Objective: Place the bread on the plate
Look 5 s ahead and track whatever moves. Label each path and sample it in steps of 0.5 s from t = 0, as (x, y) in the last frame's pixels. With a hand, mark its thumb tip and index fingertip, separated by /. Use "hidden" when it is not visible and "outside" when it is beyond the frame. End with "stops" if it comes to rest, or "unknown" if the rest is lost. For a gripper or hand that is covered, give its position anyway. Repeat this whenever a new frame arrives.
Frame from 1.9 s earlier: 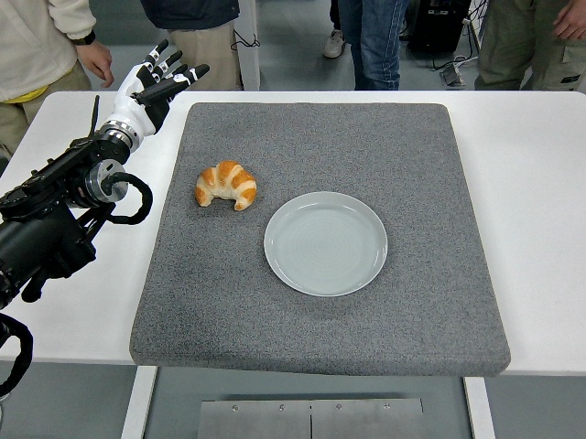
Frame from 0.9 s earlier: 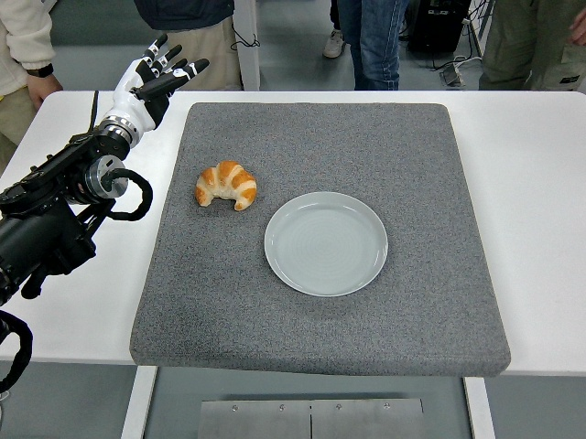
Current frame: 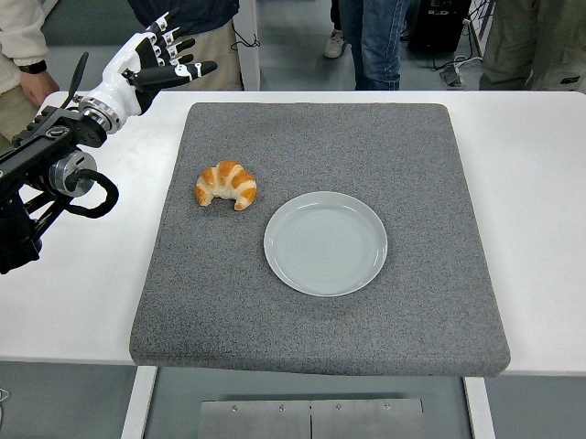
croissant: (226, 184) (226, 184) (226, 184) (226, 184) (226, 184) (226, 184) (226, 184) (226, 184) (227, 184) (229, 180) (229, 150)
white and black robot hand: (216, 65)/(179, 9) (219, 82)/(198, 9) (204, 140)/(206, 56) (200, 184)/(219, 101) (207, 197)/(232, 121) (216, 204)/(242, 131) (221, 205)/(246, 135) (225, 203)/(249, 134) (231, 203)/(253, 135) (235, 199)/(253, 152) (236, 169)/(253, 136)

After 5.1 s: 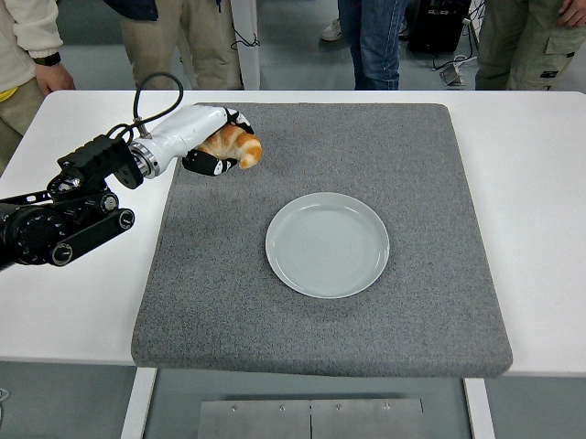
croissant: (229, 144) (209, 56) (203, 0) (285, 2) (361, 55) (410, 131) (378, 180) (353, 224) (342, 235) (340, 244) (340, 246)
white and black robot hand: (236, 162)/(253, 132) (217, 77)/(237, 41) (208, 11)/(229, 0) (285, 19)/(315, 0) (360, 78)/(399, 43) (404, 151)/(451, 126) (371, 194)/(412, 177) (346, 232)/(382, 219) (336, 243)/(370, 230) (334, 253)/(366, 239) (333, 255)/(365, 241)

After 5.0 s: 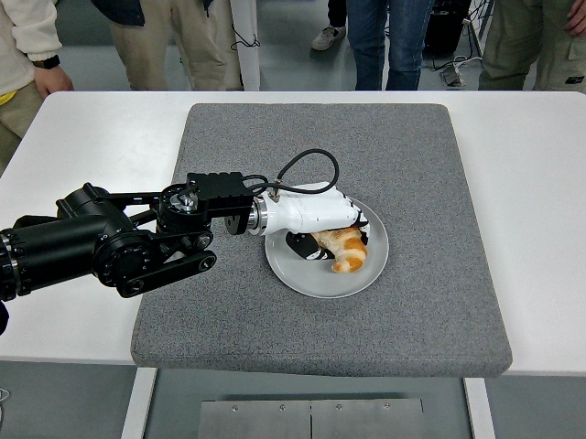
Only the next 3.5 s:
croissant: (340, 246) (334, 242) (327, 243) stops
white and black robot hand: (333, 255)/(365, 241) (328, 256)/(381, 223) (315, 243)/(393, 188) (328, 178)/(398, 90) (327, 105)/(346, 13) (278, 43)/(261, 0) (240, 45)/(213, 7) (213, 51)/(179, 18)

